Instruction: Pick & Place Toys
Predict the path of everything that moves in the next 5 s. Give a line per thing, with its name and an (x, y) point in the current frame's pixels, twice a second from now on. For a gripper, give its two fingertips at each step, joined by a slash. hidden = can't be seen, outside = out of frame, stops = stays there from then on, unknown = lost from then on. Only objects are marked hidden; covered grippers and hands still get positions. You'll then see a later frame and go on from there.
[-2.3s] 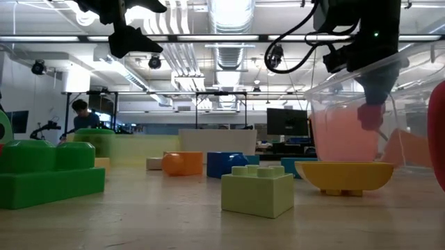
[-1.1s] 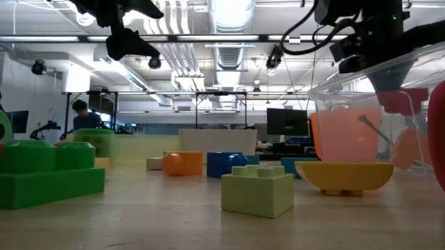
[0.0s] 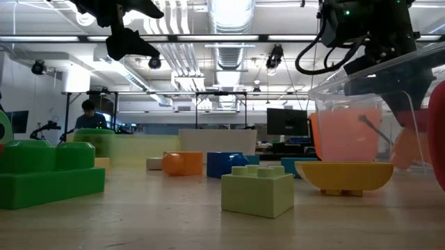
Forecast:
red toy block: (421, 120) (425, 123) (426, 124) (430, 125) hidden hidden hidden hidden hidden hidden hidden
robot's left gripper: (159, 54)/(160, 19) (159, 54)/(160, 19) (159, 54)/(160, 19) (159, 54)/(160, 19) (159, 54)/(160, 19) (159, 54)/(160, 19) (158, 55)/(160, 20) (143, 69)/(151, 34) (122, 85)/(129, 56) (106, 78)/(102, 44) (106, 73)/(101, 39)
robot's right gripper: (410, 127)/(410, 127) (414, 129)/(414, 129) (418, 129)/(418, 129) (423, 128)/(412, 129) (436, 118)/(409, 123) (415, 92)/(394, 99) (393, 42)/(383, 57) (324, 50)/(322, 57) (300, 70)/(291, 74) (305, 118)/(279, 117) (311, 160)/(280, 155)

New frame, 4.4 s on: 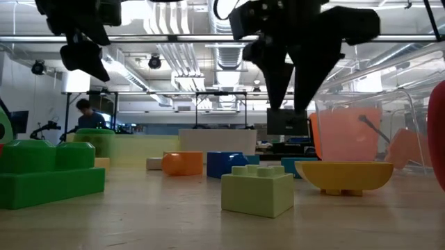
teal toy block: (299, 167) (299, 167) (302, 167) (304, 167) (305, 167) (314, 149) (335, 102) (355, 55) (371, 53) (383, 80) (395, 108)
robot's left gripper: (107, 80)/(105, 47) (106, 73)/(101, 39) (107, 73)/(102, 39) (106, 73)/(103, 38) (106, 73)/(103, 38) (106, 73)/(103, 38) (120, 67)/(117, 36) (134, 60)/(134, 40) stops
robot's right gripper: (299, 113)/(277, 110) (309, 154)/(278, 149) (311, 164)/(294, 162) (321, 169)/(293, 165) (314, 168)/(299, 166) (308, 147)/(296, 145) (294, 26)/(289, 31) (352, 30)/(350, 33) (388, 62)/(383, 65) (398, 96)/(385, 98) (404, 114)/(393, 115)

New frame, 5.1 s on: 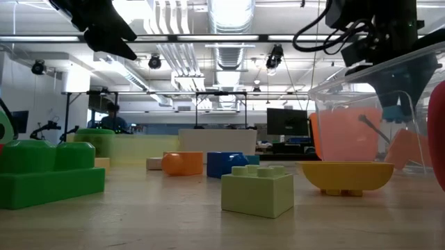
teal toy block: (397, 113) (391, 120) (385, 125) (380, 128) (377, 125) (387, 120) (403, 126) (413, 131) (417, 137) (419, 139) hidden
robot's right gripper: (405, 116)/(393, 117) (399, 127)/(391, 128) (383, 126)/(378, 127) (382, 131)/(377, 131) (376, 126)/(372, 127) (390, 122)/(384, 123) (405, 124)/(397, 126) (414, 134)/(405, 135) (417, 137)/(404, 138) (419, 137)/(403, 139) (420, 128)/(405, 131)

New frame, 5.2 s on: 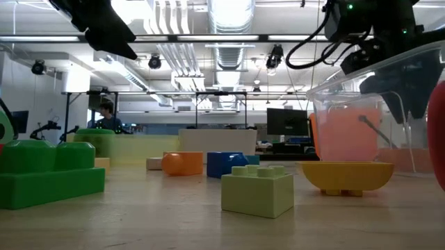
robot's left gripper: (137, 58)/(134, 41) (136, 58)/(134, 41) (136, 58)/(135, 40) (121, 63)/(120, 44) (108, 65)/(106, 47) (100, 72)/(96, 57) (96, 74)/(92, 59) stops
robot's right gripper: (418, 118)/(403, 122) (398, 82)/(389, 89) (322, 47)/(322, 56) (279, 62)/(284, 67) (253, 88)/(263, 91) (229, 113)/(242, 113) (219, 133)/(235, 133) (214, 151)/(231, 152) (212, 145)/(229, 146) (218, 144)/(233, 144) (218, 143)/(234, 144)

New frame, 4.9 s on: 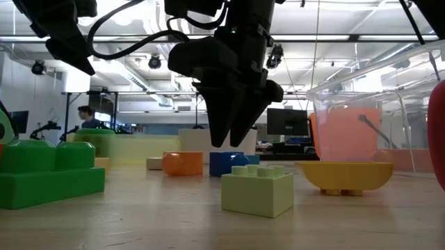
dark blue toy block: (229, 165) (229, 165) (229, 165) (229, 165) (229, 165) (229, 165) (229, 165) (231, 164) (236, 144) (246, 93) (288, 70)
robot's left gripper: (94, 74)/(90, 58) (94, 74)/(90, 58) (94, 75)/(90, 58) (94, 75)/(90, 57) (94, 75)/(90, 57) (94, 74)/(90, 56) (94, 74)/(90, 56) (93, 75)/(90, 56) (95, 74)/(92, 54) (111, 61)/(107, 37) (112, 60)/(108, 36)
robot's right gripper: (218, 143)/(234, 144) (218, 141)/(234, 140) (214, 137)/(231, 137) (210, 136)/(231, 135) (204, 137)/(238, 136) (204, 145)/(241, 144) (212, 161)/(245, 157) (222, 160)/(234, 159) (228, 150)/(238, 149) (240, 91)/(248, 94) (280, 52)/(287, 57)

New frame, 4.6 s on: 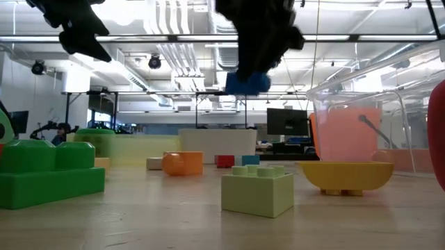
dark blue toy block: (248, 83) (298, 66) (349, 49) (396, 71) (407, 99) (403, 109) (399, 119) (390, 125) (385, 131) (390, 135) (394, 140)
robot's right gripper: (246, 76)/(254, 80) (292, 51)/(299, 56) (348, 46)/(356, 50) (398, 71)/(393, 73) (409, 98)/(404, 100) (413, 110)/(406, 112) (400, 118)/(393, 118) (392, 123)/(385, 124) (388, 132)/(382, 132) (396, 141)/(389, 140) (398, 138)/(389, 139)

